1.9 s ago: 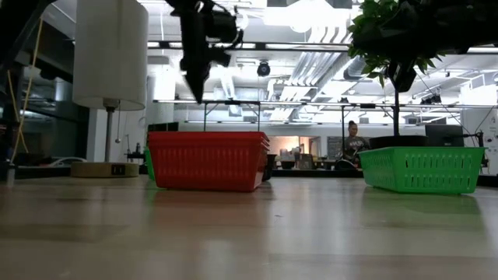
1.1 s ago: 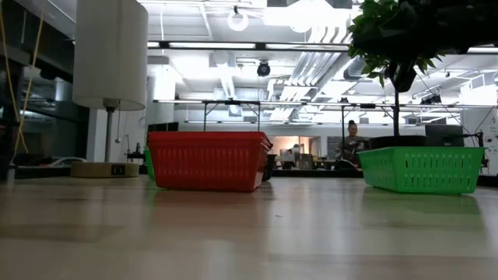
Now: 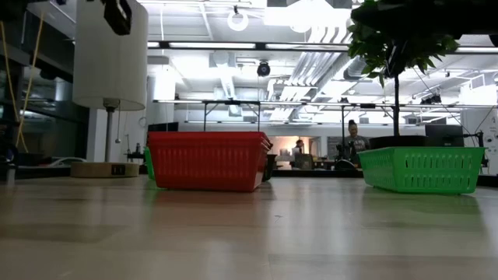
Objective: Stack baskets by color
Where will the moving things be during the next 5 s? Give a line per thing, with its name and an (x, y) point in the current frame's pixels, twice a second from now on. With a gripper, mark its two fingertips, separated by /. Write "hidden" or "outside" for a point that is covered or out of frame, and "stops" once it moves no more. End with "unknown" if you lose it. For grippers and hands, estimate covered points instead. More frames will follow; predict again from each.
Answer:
green plastic basket: (421, 170) (421, 170) (421, 170) (421, 170) (417, 170) (412, 170) (354, 141) (282, 104) (219, 86) (183, 109) (174, 137)
robot's right gripper: (350, 15)/(350, 15) (350, 14)/(350, 14) (355, 55)/(355, 55) (446, 128)/(447, 128) (437, 147)/(463, 151) (424, 161)/(451, 165) (399, 145)/(401, 146) (294, 65)/(294, 65) (236, 91)/(236, 91) (195, 113)/(195, 113) (207, 143)/(207, 143)

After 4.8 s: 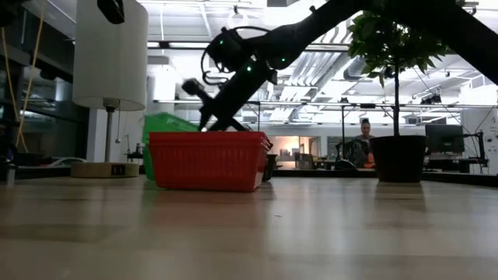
black plastic basket: (248, 167) (255, 167) (261, 167) stops
robot's right gripper: (196, 137)/(196, 137) (215, 140)/(215, 140) (212, 141)/(215, 143) (207, 116)/(223, 123) (253, 113)/(263, 116) (264, 23)/(273, 45) outside/(268, 23) outside/(263, 5) outside/(350, 17) outside outside

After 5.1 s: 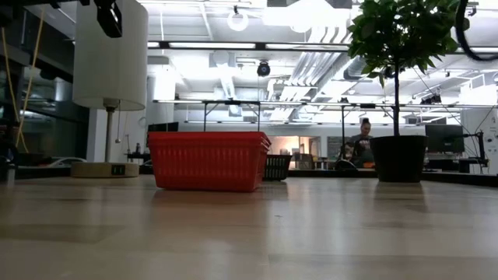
black plastic basket: (262, 167) (262, 167) (262, 167) (262, 167) (264, 167) (276, 167) (290, 168) (296, 168) stops
black plastic basket: hidden hidden hidden (280, 29) (256, 96) (272, 128) (284, 142) (289, 142) (296, 159) (296, 165) (296, 165)
robot's right gripper: outside outside outside (281, 29)/(281, 29) (247, 88)/(247, 88) (254, 124)/(254, 124) (266, 126)/(266, 126) (266, 125)/(266, 125) (274, 125)/(269, 124) (275, 118)/(273, 118) (269, 117)/(269, 117)

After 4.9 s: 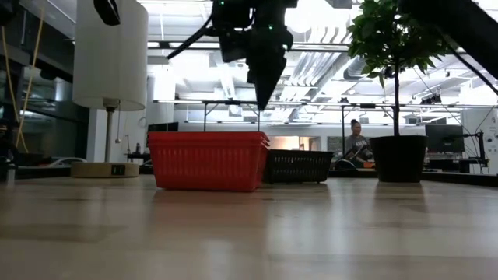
robot's left gripper: outside outside outside outside (171, 25)/(171, 25) (188, 111)/(188, 111) (176, 141)/(176, 141) (166, 151)/(166, 151) (162, 146)/(162, 146) (165, 128)/(165, 128) (179, 11)/(179, 11)
robot's right gripper: (264, 110)/(264, 110) (285, 137)/(285, 137) (280, 161)/(280, 161) (259, 150)/(259, 150) (273, 92)/(273, 92) (283, 59)/(283, 59) (287, 54)/(287, 54) (287, 54)/(287, 54) (286, 54)/(286, 54) (287, 54)/(287, 54) (296, 105)/(296, 105)

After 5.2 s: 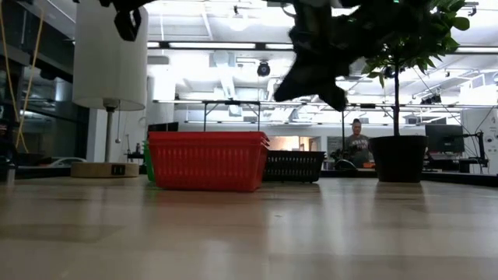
robot's right gripper: (276, 101)/(276, 101) (218, 125)/(218, 125) (265, 149)/(265, 149) (346, 123)/(346, 123) (309, 18)/(309, 18) (306, 10)/(306, 10) (306, 11)/(306, 11) (307, 18)/(307, 18) (309, 25)/(309, 25) stops

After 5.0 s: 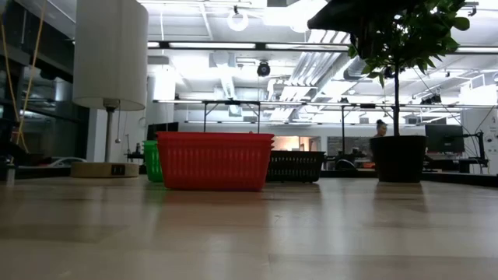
black plastic basket: (289, 168) (289, 168) (289, 168) (288, 168) (280, 167) (265, 169) stops
black plastic basket: (289, 165) (289, 165) (289, 165) (288, 165) (280, 164) (265, 165) stops
black plastic basket: hidden (127, 15) (247, 41) (272, 94) (269, 121) (255, 127) (260, 129) (263, 143) (263, 159) stops
robot's left gripper: outside (153, 22)/(153, 22) (240, 47)/(240, 47) (274, 84)/(274, 84) (273, 114)/(273, 114) (265, 119)/(265, 119) (270, 116)/(270, 117) (276, 113)/(273, 115) (266, 90)/(263, 93) (244, 23)/(244, 23) outside
robot's right gripper: (307, 26)/(307, 26) outside outside outside outside outside outside outside outside outside (274, 74)/(274, 74)

